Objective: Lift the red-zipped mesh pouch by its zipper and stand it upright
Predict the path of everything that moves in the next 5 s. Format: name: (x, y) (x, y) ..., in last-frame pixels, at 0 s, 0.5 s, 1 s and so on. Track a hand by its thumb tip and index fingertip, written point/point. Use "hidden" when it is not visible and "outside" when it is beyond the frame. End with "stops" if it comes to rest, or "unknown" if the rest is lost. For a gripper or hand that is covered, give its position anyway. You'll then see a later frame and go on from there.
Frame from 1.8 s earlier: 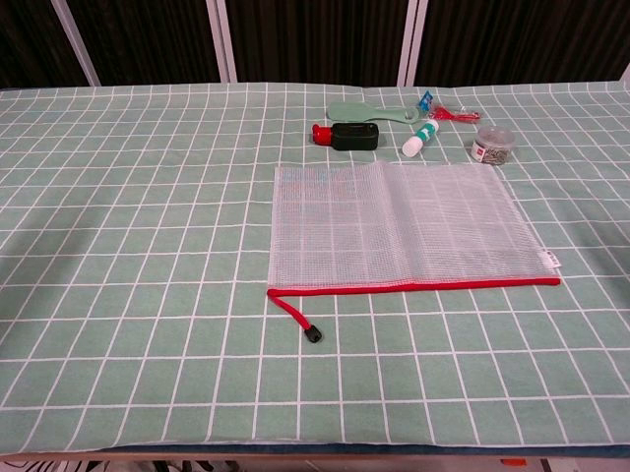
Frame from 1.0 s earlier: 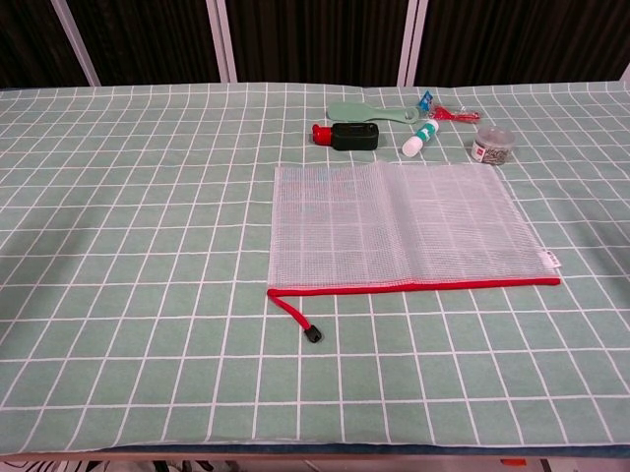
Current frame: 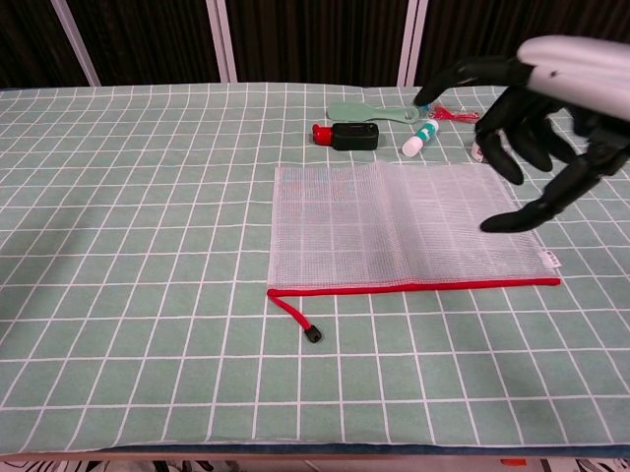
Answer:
right robot hand: (483, 227)/(417, 102) (346, 329)/(321, 265) (301, 338)/(296, 284) (289, 330)/(290, 283) (284, 323)/(290, 283) (292, 321)/(298, 284) (297, 321)/(305, 290) (299, 321)/(309, 300) (307, 315)/(314, 308) (308, 313)/(314, 306) (313, 273)/(316, 265)

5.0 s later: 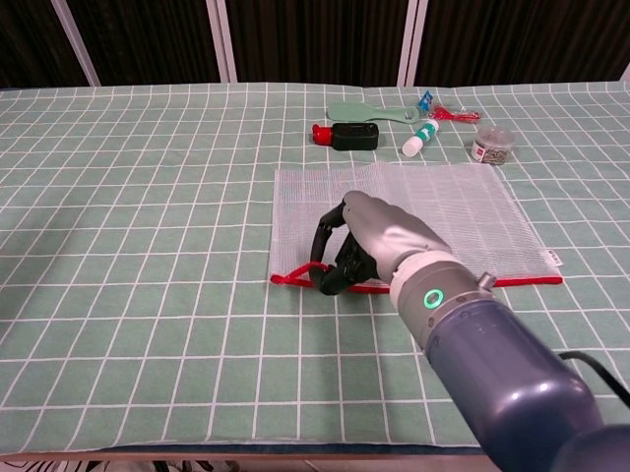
red-zipped mesh pouch: (401, 226) (417, 209) (418, 189) (414, 182) (411, 180) (410, 179) (411, 177) (410, 173) (405, 154) (391, 119) (370, 72)
right robot hand: (313, 273)/(316, 265) (334, 135)/(336, 125) (324, 66)/(329, 53) (320, 40)/(326, 27) (321, 30)/(326, 17) (326, 25)/(331, 13) (332, 24)/(337, 12) (342, 30)/(347, 18) (370, 45)/(376, 32) (409, 62)/(414, 46) (440, 59)/(445, 44)
left robot hand: outside outside (24, 67)/(41, 0) (150, 73)/(180, 20) (259, 89)/(292, 35) (308, 100)/(328, 48) (321, 98)/(331, 64) (322, 87)/(330, 68) (331, 54)/(339, 40) (348, 10)/(352, 0) outside

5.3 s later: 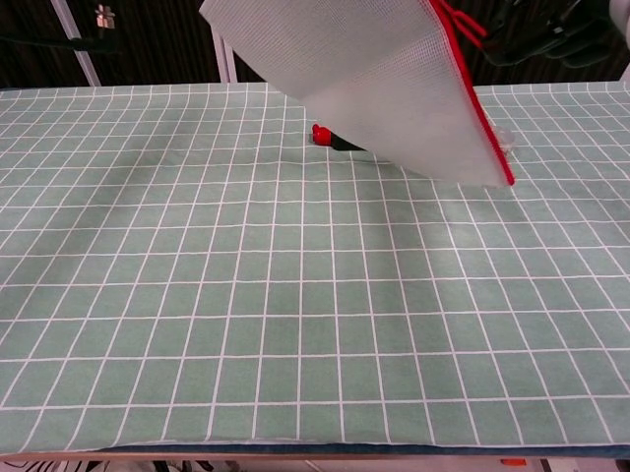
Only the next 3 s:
red-zipped mesh pouch: (359, 54) (367, 47) (359, 41) (358, 79) (354, 107) stops
right robot hand: (486, 49)/(491, 33) (590, 8)/(592, 0) outside outside outside outside outside

